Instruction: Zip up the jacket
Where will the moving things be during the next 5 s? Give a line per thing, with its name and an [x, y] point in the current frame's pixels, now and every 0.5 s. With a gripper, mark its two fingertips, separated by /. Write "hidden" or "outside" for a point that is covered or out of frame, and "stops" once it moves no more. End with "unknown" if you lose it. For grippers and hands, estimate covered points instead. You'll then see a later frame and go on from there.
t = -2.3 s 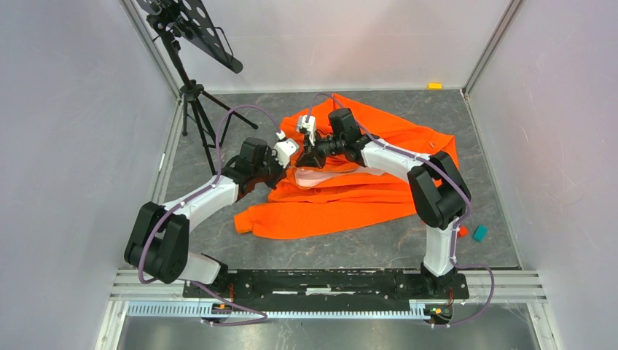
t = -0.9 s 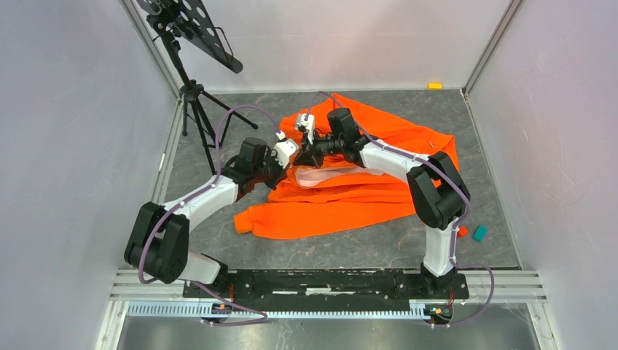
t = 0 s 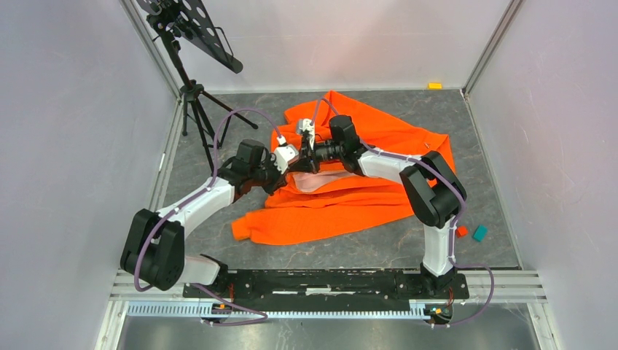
robot's left gripper: [287, 183]/[287, 183] [275, 171]/[283, 178] [272, 163]/[283, 162] [276, 161]/[282, 157] [281, 159]/[285, 159] [283, 180]/[289, 178] [287, 171]/[292, 169] [287, 169]/[291, 164] stops
robot's right gripper: [287, 169]/[287, 169] [289, 166]/[289, 166] [289, 165]/[289, 165] [290, 167]/[290, 167] [289, 165]/[289, 165] [290, 155]/[290, 155] stops

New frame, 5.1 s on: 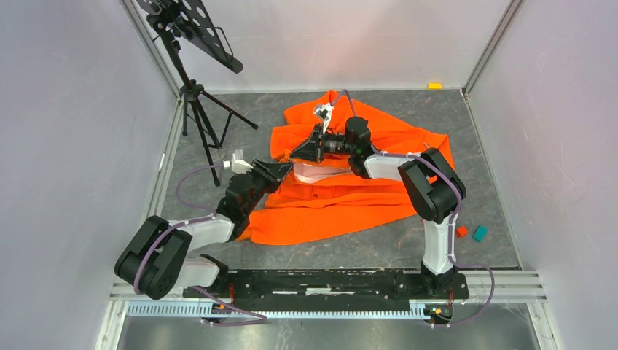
orange jacket: [349, 175] [349, 175] [349, 175] [349, 175] [349, 175] [347, 176] [342, 177] [327, 181] [321, 181] [317, 180] [314, 180]
robot's left gripper: [289, 166]/[291, 163] [290, 165]/[291, 163] [290, 165]/[290, 164] [289, 167]/[289, 166] [292, 168]/[292, 168] [310, 174]/[310, 174] [337, 175]/[337, 175] [376, 181]/[376, 181] [412, 179]/[412, 179] [437, 171]/[437, 171] [439, 195]/[442, 194]
robot's right gripper: [290, 155]/[290, 155] [290, 155]/[290, 155] [290, 155]/[290, 155] [290, 155]/[290, 155] [289, 156]/[289, 156] [282, 153]/[282, 153] [278, 143]/[278, 143] [268, 122]/[268, 122] [263, 121]/[263, 121] [256, 108]/[256, 108] [255, 111]/[257, 109]

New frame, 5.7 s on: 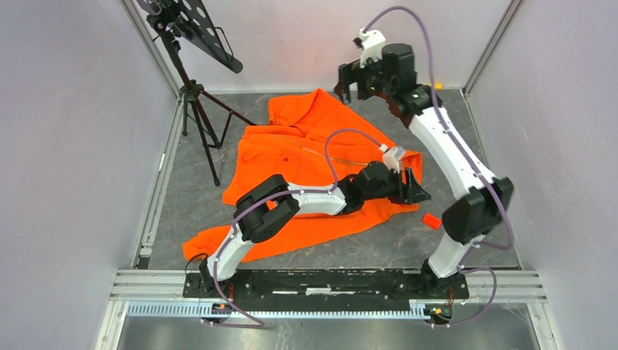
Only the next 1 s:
robot's left gripper: [419, 196]/[430, 197] [394, 173]/[406, 182] [321, 126]/[337, 156]
robot's right gripper: [336, 89]/[361, 77] [409, 89]/[447, 84] [448, 93]/[493, 90]

